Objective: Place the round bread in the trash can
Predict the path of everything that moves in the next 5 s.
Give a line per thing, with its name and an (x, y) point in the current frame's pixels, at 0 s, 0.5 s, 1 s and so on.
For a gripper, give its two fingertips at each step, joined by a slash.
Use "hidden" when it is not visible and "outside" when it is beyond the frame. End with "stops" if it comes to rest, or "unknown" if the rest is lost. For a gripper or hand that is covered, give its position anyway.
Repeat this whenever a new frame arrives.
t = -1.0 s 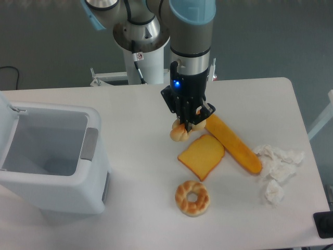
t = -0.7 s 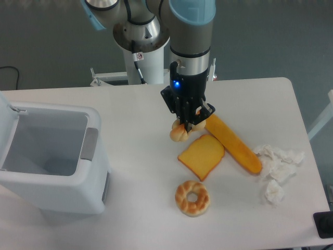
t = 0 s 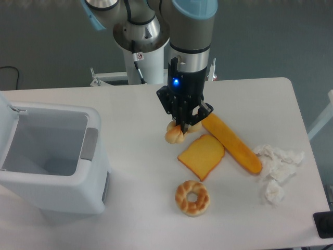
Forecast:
round knotted bread roll: (182, 131) (161, 132) (128, 126) (93, 119) (51, 135) (41, 139) (44, 142) (48, 147) (64, 177) hidden (67, 182)
gripper: (181, 132)/(179, 131) (163, 133)/(160, 132) (132, 127)/(129, 126) (99, 120)/(95, 118) (55, 138)/(50, 135) (50, 143)/(38, 136) (53, 146)/(32, 134) (55, 146)/(30, 131) (58, 146)/(28, 128) (90, 148)/(52, 130) (139, 147)/(101, 132)

